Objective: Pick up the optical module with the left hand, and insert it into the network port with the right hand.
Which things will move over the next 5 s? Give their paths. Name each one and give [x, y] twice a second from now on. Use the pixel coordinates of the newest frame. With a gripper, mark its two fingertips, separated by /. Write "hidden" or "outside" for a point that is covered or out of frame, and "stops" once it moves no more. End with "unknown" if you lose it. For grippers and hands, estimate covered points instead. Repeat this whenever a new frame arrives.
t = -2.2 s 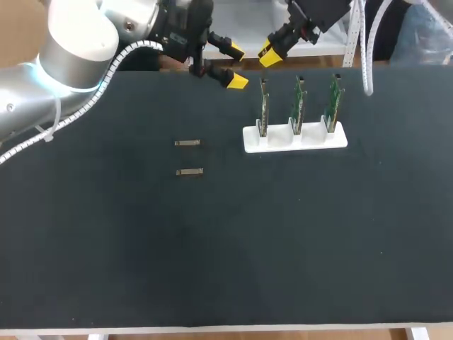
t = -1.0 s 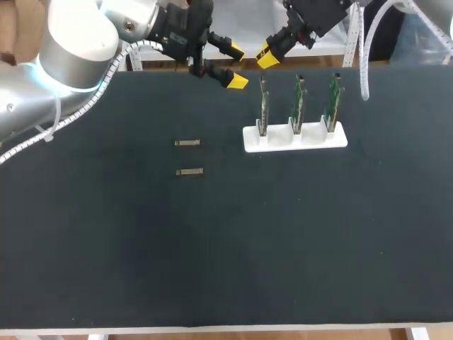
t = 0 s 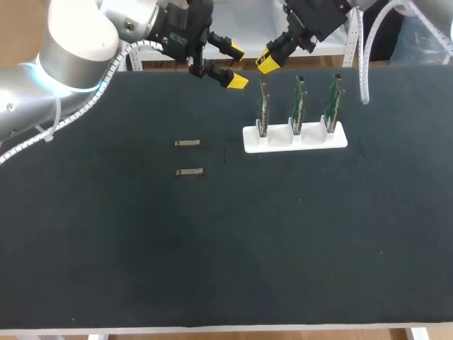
robot's right gripper: [260, 69]/[259, 65] [260, 71]/[259, 67] [261, 73]/[259, 70] [262, 78]/[259, 69] [264, 80]/[257, 59] [270, 70]/[262, 50] [268, 64]/[260, 43] [264, 55]/[259, 42] [257, 57]/[257, 56] [257, 59]/[257, 58] [259, 62]/[259, 62]

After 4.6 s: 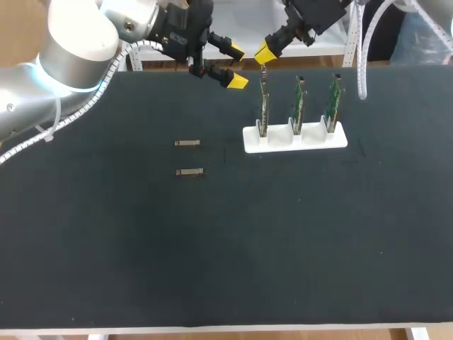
small metal optical module: [263, 75] [264, 77] [264, 81] [264, 84] stops
robot's right gripper: [257, 59]/[257, 59] [259, 63]/[259, 63] [261, 69]/[261, 69] [262, 74]/[262, 73] [262, 75]/[262, 75] [262, 77]/[262, 77] [262, 75]/[262, 75] [275, 59]/[275, 59] [303, 53]/[303, 53] [320, 50]/[320, 49] [324, 56]/[324, 56]

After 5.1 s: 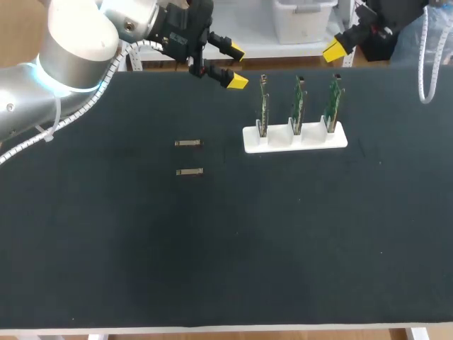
robot's left gripper: [242, 57]/[244, 82] [242, 57]/[244, 82] [242, 57]/[244, 82] [242, 57]/[244, 82] [242, 57]/[244, 82] [236, 54]/[232, 83] [219, 70]/[213, 99] [202, 82]/[195, 113] [199, 96]/[193, 127] [194, 102]/[188, 133] [189, 111]/[187, 140]
robot's right gripper: [324, 57]/[324, 57] [326, 57]/[325, 57] [327, 60]/[327, 60] [330, 65]/[324, 57] [334, 69]/[321, 53] stops

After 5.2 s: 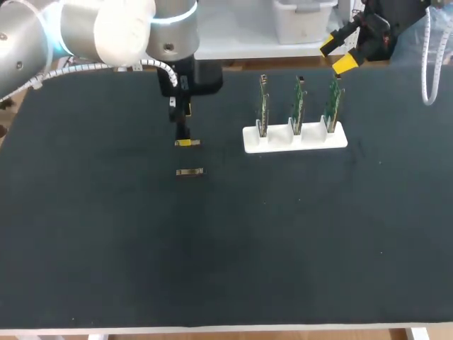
robot's left gripper: [186, 114]/[185, 142] [183, 120]/[184, 147] [186, 119]/[186, 147] [187, 123]/[185, 150] [186, 127]/[184, 153] [182, 127]/[183, 154] [182, 131]/[184, 157] [181, 131]/[183, 157] [180, 133]/[183, 159] [182, 134]/[183, 158] [183, 142]/[183, 147]

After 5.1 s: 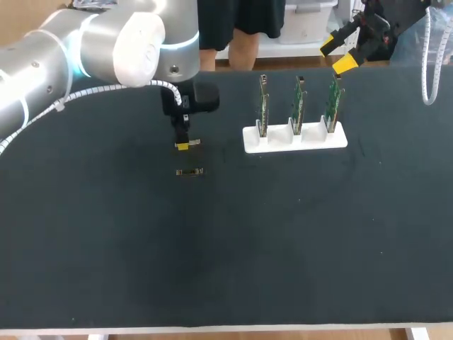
small metal optical module: [188, 143] [198, 120] [208, 97] [214, 72] [219, 46] [230, 34] [244, 32] [259, 32] [273, 33] [285, 38] [296, 42]
robot's left gripper: [183, 143]/[183, 146] [195, 123]/[195, 127] [205, 98]/[205, 102] [205, 78]/[206, 82] [212, 53]/[214, 57] [226, 42]/[228, 45] [247, 31]/[248, 34] [258, 36]/[259, 39] [273, 43]/[274, 46] [285, 48]/[285, 51] [296, 52]/[297, 55]

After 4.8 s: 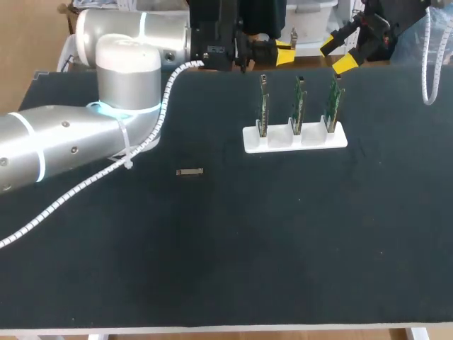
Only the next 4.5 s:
small metal optical module: [293, 41] [302, 42] [305, 44] stops
robot's left gripper: [292, 51]/[293, 54] [301, 53]/[301, 56] [304, 53]/[304, 56] stops
robot's right gripper: [334, 69]/[321, 53] [334, 69]/[321, 53] [334, 69]/[321, 53] [334, 69]/[321, 53] [334, 69]/[321, 53] [334, 69]/[321, 53] [334, 69]/[321, 53] [326, 56]/[317, 37] [317, 56]/[309, 36] [309, 52]/[300, 30]

